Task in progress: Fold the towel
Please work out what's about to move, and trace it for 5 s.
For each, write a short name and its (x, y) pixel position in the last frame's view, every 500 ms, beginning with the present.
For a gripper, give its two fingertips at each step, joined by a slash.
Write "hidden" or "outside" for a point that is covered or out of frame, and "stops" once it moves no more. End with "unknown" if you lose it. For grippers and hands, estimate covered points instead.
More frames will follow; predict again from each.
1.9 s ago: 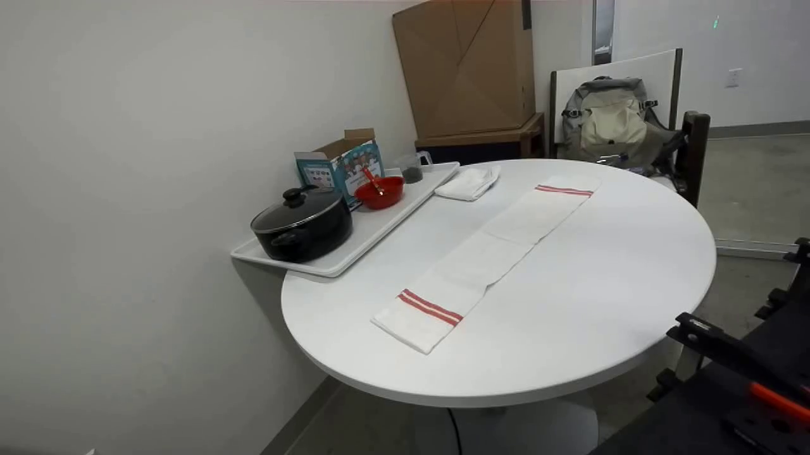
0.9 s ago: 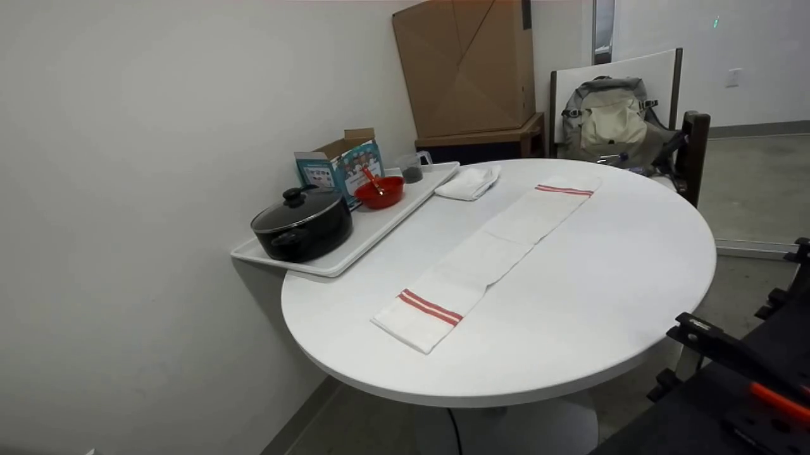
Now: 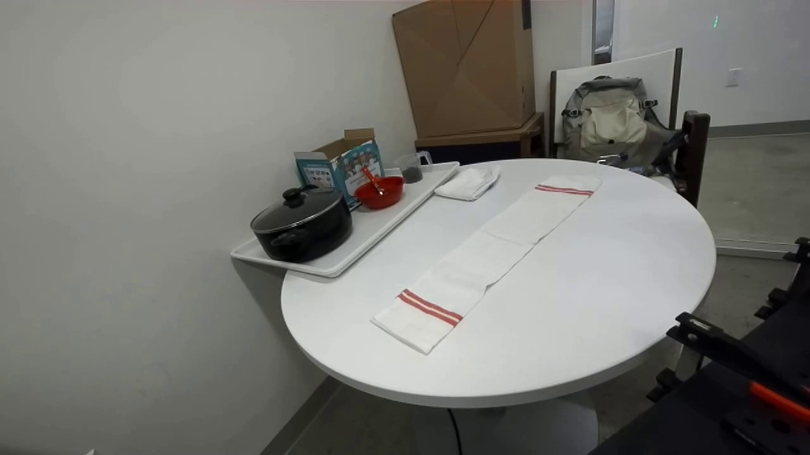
white towel with red stripes: (489, 255) (489, 255) (489, 255) (489, 255) (489, 255) (489, 255) (489, 255) (489, 255) (490, 254) (503, 242) (528, 220)
gripper: outside (650, 29)/(605, 47) (613, 78)/(576, 93) (631, 102)/(600, 117) (624, 116)/(597, 131) (598, 150)/(574, 164) (587, 163)/(574, 170) (592, 169)/(573, 180) (589, 179)/(581, 183) (585, 171)/(582, 172) (600, 121)/(596, 122)

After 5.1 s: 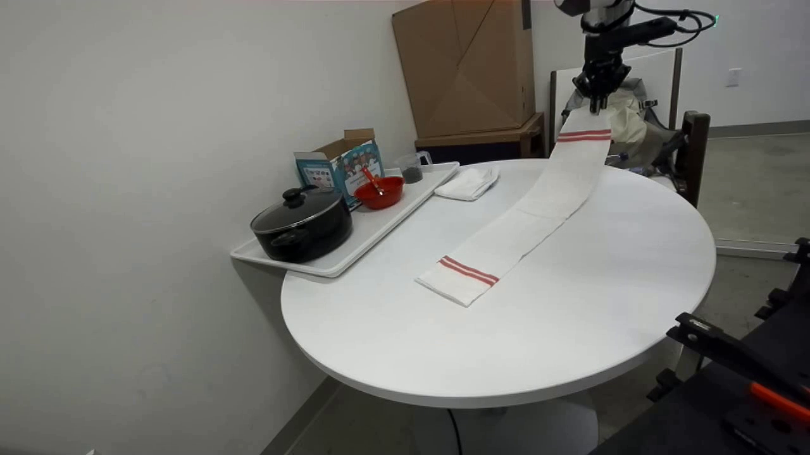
white towel with red stripes: (532, 217) (522, 215) (513, 212) (507, 209) (509, 207) (516, 201) (522, 195) (517, 207) (513, 218) (509, 229) (508, 235)
gripper: (602, 113)/(598, 114) (585, 84)/(581, 85) (519, 106)/(515, 107) (491, 118)/(487, 119) (513, 126)/(509, 128) (526, 105)/(522, 106) (536, 83)/(532, 84) (519, 112)/(516, 114) (520, 134)/(517, 137) (507, 171)/(503, 174) (492, 188)/(489, 191)

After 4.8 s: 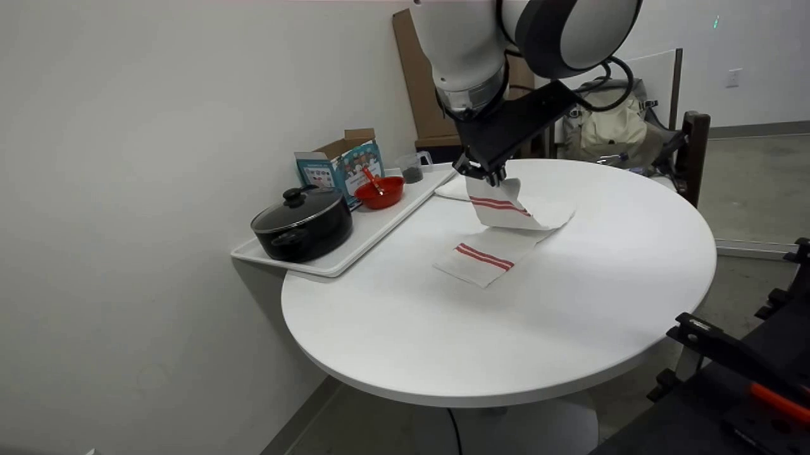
gripper: (497, 181)/(493, 184) (484, 199)/(480, 202) (481, 210)/(461, 222) (506, 186)/(463, 208) (575, 121)/(531, 142) (610, 145)/(573, 164) (609, 152)/(572, 167) (596, 137)/(560, 151) (586, 161)/(555, 177) (587, 180)/(557, 195) (583, 190)/(554, 205)

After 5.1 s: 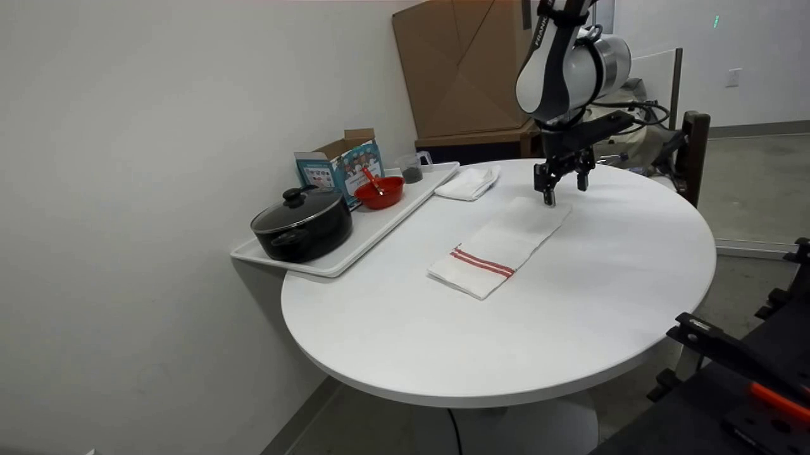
white towel with red stripes: (502, 245) (502, 245) (507, 243) (531, 229) (555, 213) (545, 208) (524, 211) (525, 224) (526, 236) (526, 251) (526, 255)
gripper: (582, 191)/(553, 206) (581, 202)/(557, 214) (569, 210)/(560, 215) (574, 204)/(571, 205) (604, 166)/(600, 168) (562, 157)/(558, 159) (497, 172)/(493, 173) (509, 177)/(505, 179) (525, 199)/(522, 201) (543, 209)/(530, 222) (555, 170)/(527, 199)

